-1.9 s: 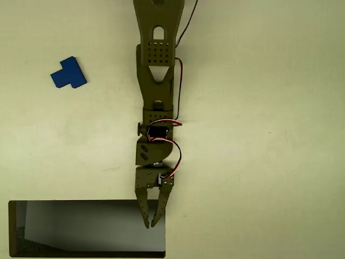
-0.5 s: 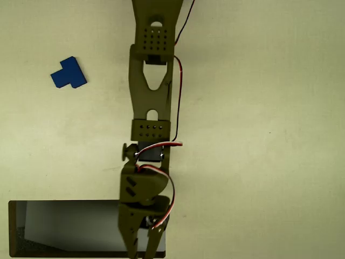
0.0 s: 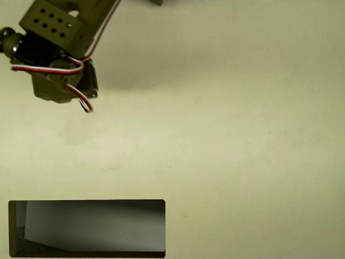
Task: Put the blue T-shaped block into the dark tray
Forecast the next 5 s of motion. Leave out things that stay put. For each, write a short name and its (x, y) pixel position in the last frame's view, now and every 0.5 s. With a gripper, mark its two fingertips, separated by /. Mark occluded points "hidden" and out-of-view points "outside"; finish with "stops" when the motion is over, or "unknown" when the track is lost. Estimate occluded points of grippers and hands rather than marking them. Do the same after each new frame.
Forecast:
blue T-shaped block: hidden hidden (73, 77) (89, 101) (110, 136) (115, 140) (120, 144) (122, 152) (122, 164) (123, 177) (125, 192)
olive robot gripper: (69, 87)/(75, 86) (51, 63)/(57, 61) (51, 55)/(56, 52) (77, 92)/(81, 88) (101, 126)/(106, 123) (115, 120)/(119, 118) (128, 114)/(133, 114) (127, 126)/(133, 126) (117, 150)/(123, 149) (114, 164)/(120, 163) (114, 179)/(119, 178)

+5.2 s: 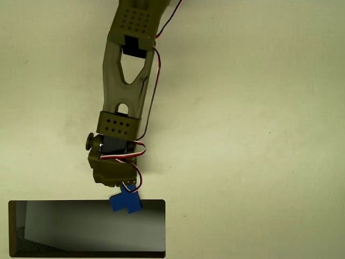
olive robot gripper: (114, 185)/(120, 185) (123, 197)/(129, 196) (138, 222)/(143, 221) (147, 226)/(152, 225) (152, 229)/(157, 228) stops

